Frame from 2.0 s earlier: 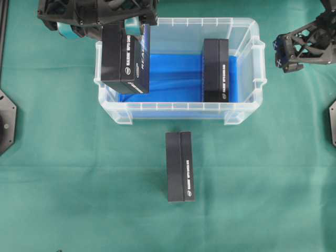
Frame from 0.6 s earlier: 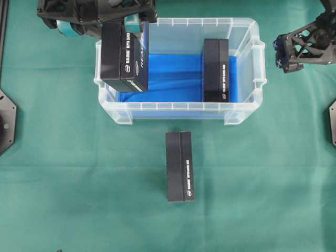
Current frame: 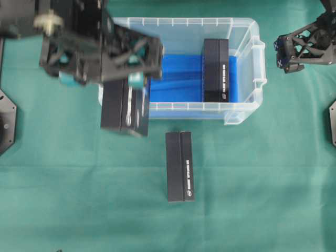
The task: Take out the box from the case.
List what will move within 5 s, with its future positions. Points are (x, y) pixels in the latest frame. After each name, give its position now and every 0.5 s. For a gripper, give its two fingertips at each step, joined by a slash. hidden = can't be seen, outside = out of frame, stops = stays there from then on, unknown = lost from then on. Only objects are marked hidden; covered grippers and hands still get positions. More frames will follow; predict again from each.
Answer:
black RealSense box: (125, 98) (119, 144) (121, 157) (119, 165) (117, 165) (121, 166) stops
robot's left gripper: (107, 80)/(138, 81) (100, 135)/(132, 138) (102, 142)/(132, 144) (102, 159)/(128, 161) (102, 160)/(125, 162) (103, 161)/(128, 162) (96, 163)/(134, 166) (103, 165)/(143, 167) (95, 155)/(143, 157) (83, 156)/(131, 158) (28, 155)/(73, 162)

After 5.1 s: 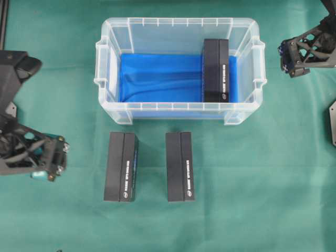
robot's left gripper: (23, 154)/(68, 161) (12, 128)/(58, 132) outside/(42, 76) outside/(37, 67) outside/(37, 67) outside/(37, 66) outside/(41, 65) outside/(41, 62) stops
robot's right gripper: (282, 62)/(321, 58) (282, 62)/(321, 58) (285, 63)/(324, 59) (285, 64)/(325, 59) (283, 62)/(323, 60) (243, 54)/(283, 53) (196, 53)/(236, 51) (198, 54)/(238, 51) (198, 54)/(239, 51) (199, 54)/(239, 52) (199, 60)/(237, 58)

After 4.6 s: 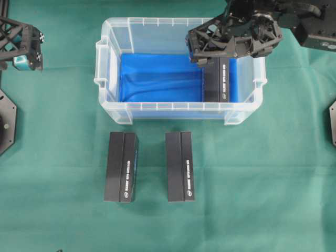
black RealSense box: (216, 71) (216, 71) (216, 71) (216, 71) (216, 71) (218, 71) (221, 70) (224, 66) (225, 61) (227, 59) (228, 58)
robot's right gripper: (200, 55)/(240, 53) (198, 62)/(236, 61) (202, 68)/(238, 68) (195, 70)/(231, 69) (197, 71)/(232, 70) (205, 71)/(231, 72) (209, 69)/(236, 70) (211, 50)/(241, 51) (212, 38)/(244, 39) (214, 34)/(247, 36) (214, 34)/(247, 36)

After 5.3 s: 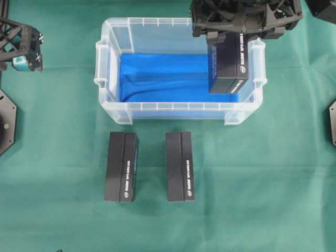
black RealSense box: (228, 57) (230, 58) (231, 59) (234, 77) (239, 106) (244, 136) (240, 152) (234, 158) (228, 166) stops
robot's right gripper: (214, 34)/(247, 36) (214, 34)/(247, 35) (214, 33)/(247, 34) (220, 61)/(255, 60) (221, 111)/(256, 110) (226, 150)/(262, 149) (226, 145)/(260, 143) (222, 153)/(251, 152) (218, 162)/(245, 162) (218, 162)/(249, 163) (217, 162)/(255, 162)

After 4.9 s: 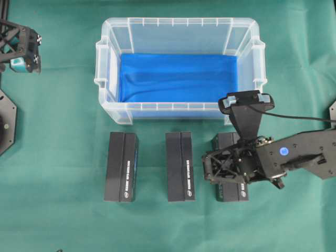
robot's right gripper: (217, 162)/(254, 162) (222, 154)/(263, 156) (234, 141)/(279, 143) (251, 139)/(296, 140) (303, 133)/outside (300, 122)/outside (300, 80)/outside (297, 50)/outside stops

